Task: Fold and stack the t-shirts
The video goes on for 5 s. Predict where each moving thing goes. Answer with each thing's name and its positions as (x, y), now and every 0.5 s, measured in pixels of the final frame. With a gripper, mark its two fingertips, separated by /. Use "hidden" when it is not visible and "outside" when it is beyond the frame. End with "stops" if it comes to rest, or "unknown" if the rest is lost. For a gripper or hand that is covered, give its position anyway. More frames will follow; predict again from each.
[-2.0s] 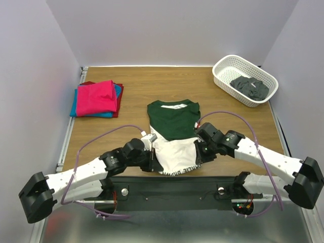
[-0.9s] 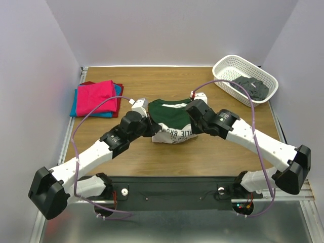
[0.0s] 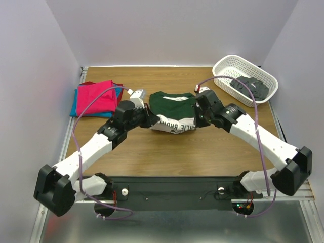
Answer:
green and white printed t-shirt: (174, 112) (175, 120) (177, 124) (178, 127) (178, 126) (178, 120) stops
robot's left gripper: (159, 118)/(159, 118) (156, 135)/(156, 135) (156, 132)/(156, 132) (162, 121)/(162, 121) (161, 114)/(161, 114) (160, 111)/(160, 111) (150, 98)/(164, 95) (169, 121)/(182, 122) (171, 131)/(183, 132) (165, 125)/(179, 126) (144, 125)/(156, 122)
robot's right gripper: (195, 122)/(196, 121) (194, 140)/(195, 140) (199, 134)/(200, 134) (200, 123)/(201, 122) (199, 114)/(200, 114) (196, 110)/(198, 110) (191, 96)/(207, 96) (181, 113)/(194, 112) (180, 111)/(192, 111) (180, 110)/(194, 110) (182, 118)/(196, 117)

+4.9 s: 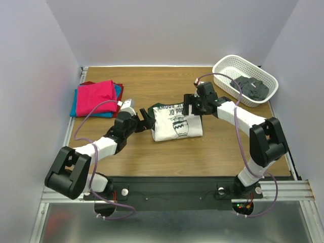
green and white printed t-shirt: (176, 121) (177, 121) (177, 121) (177, 120) (178, 119) (172, 116) (154, 105) (131, 94) (109, 88) (101, 92) (99, 95)
robot's left gripper: (142, 122)/(155, 119) (148, 127)/(159, 124) (152, 125)/(162, 122) (160, 123)/(170, 120) (165, 122)/(170, 121) (162, 116)/(163, 116) (143, 99)/(145, 99) (124, 79)/(126, 80) (99, 79)/(101, 80) (86, 87)/(88, 87) (76, 98)/(87, 96)
robot's right gripper: (182, 113)/(195, 113) (184, 125)/(197, 124) (184, 125)/(197, 124) (183, 125)/(197, 125) (183, 125)/(197, 125) (184, 123)/(198, 122) (182, 112)/(197, 110) (183, 111)/(197, 108) (182, 110)/(196, 108) stops

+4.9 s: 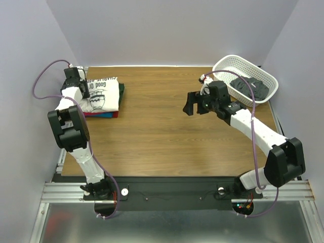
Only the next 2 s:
robot's left gripper: (79, 97)/(86, 96) (65, 93)/(82, 88) (85, 82)/(105, 75) (125, 106)/(143, 104) (121, 102)/(139, 100)
robot's right gripper: (183, 109)/(197, 106) (183, 108)/(197, 105) (186, 110)/(200, 107) (193, 111)/(209, 108) (196, 110)/(212, 109)

